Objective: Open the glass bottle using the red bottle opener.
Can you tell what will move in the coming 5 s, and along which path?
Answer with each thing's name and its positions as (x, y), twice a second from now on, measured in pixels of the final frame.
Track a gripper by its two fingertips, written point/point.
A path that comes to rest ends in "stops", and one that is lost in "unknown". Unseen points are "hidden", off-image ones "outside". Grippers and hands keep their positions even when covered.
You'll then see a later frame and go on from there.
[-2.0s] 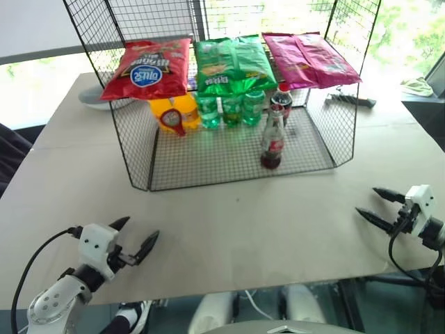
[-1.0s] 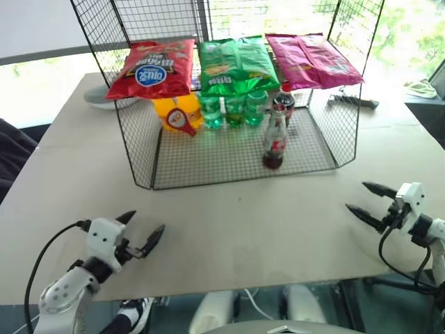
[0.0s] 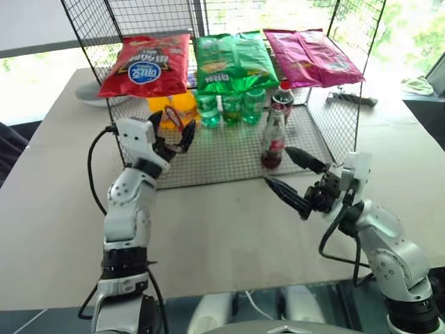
red bottle opener: (175, 119) (176, 117) (177, 117) (177, 117) (183, 113) (192, 120) (216, 141) (240, 162) (256, 174) (263, 161) (335, 118)
left gripper: (162, 111)/(194, 120) (162, 114)/(194, 122) (159, 111)/(191, 116) (170, 112)/(181, 113) (182, 111)/(187, 111) (191, 119)/(196, 118) (216, 139)/(220, 140) (240, 160)/(245, 162) (257, 172)/(261, 175) (251, 164)/(259, 167) (246, 157)/(261, 168)
right gripper: (264, 177)/(285, 148) (266, 174)/(287, 146) (266, 174)/(289, 147) (267, 173)/(290, 145) (266, 174)/(289, 146) (262, 175)/(284, 147) (259, 186)/(277, 163) (256, 197)/(269, 179) (258, 200)/(264, 192) (262, 186)/(268, 181) (323, 139)/(331, 138)

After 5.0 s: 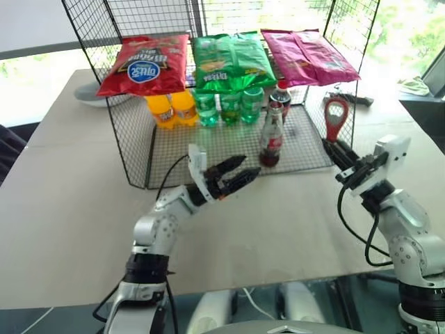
red bottle opener: (335, 118) (337, 120) (336, 124) (335, 122) (329, 121) (326, 120) (325, 118) (318, 118) (287, 121) (264, 149) (255, 145)
glass cola bottle: (273, 138) (273, 138) (273, 138) (272, 138) (256, 165) (251, 173) stops
red metal bottle cap: (278, 106) (278, 106) (278, 106) (278, 106) (260, 134) (253, 144) stops
left gripper: (246, 157)/(261, 168) (250, 127)/(270, 145) (270, 122)/(292, 142) (273, 123)/(293, 139) (256, 148)/(277, 169) (252, 147)/(274, 176) (253, 140)/(274, 167) (258, 139)/(274, 166) (257, 143)/(270, 159) stops
right gripper: (323, 139)/(331, 138) (323, 139)/(332, 140) (322, 143)/(331, 143) (321, 141)/(330, 142) (317, 139)/(325, 140) (313, 138)/(322, 139) (312, 136)/(321, 137) (308, 137)/(316, 136) (288, 138)/(293, 133) (276, 152)/(280, 145) (268, 145)/(273, 138)

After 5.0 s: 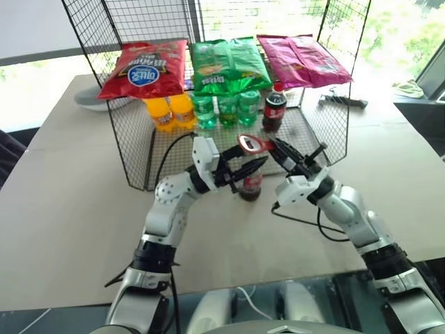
red bottle opener: (255, 145) (255, 146) (256, 148) (257, 148) (260, 145) (266, 127) (273, 118) (274, 117) (277, 116) (288, 117) (302, 146)
red metal bottle cap: (252, 145) (252, 145) (252, 145) (252, 145) (253, 145) (236, 166) (255, 222) hidden hidden hidden hidden
left gripper: (254, 143)/(268, 157) (253, 143)/(267, 158) (252, 143)/(266, 158) (252, 143)/(266, 158) (254, 143)/(268, 156) (258, 141)/(271, 156) (258, 143)/(272, 160) (251, 147)/(270, 171) (245, 154)/(266, 180) (240, 167)/(258, 195) (219, 187)/(235, 212)
right gripper: (268, 145)/(273, 138) (267, 147)/(273, 141) (267, 150)/(272, 144) (269, 149)/(274, 142) (273, 144)/(276, 136) (282, 123)/(284, 115) (289, 116)/(292, 106) (290, 116)/(292, 106) (292, 117)/(295, 107) (301, 122)/(305, 113) (308, 158)/(319, 146)

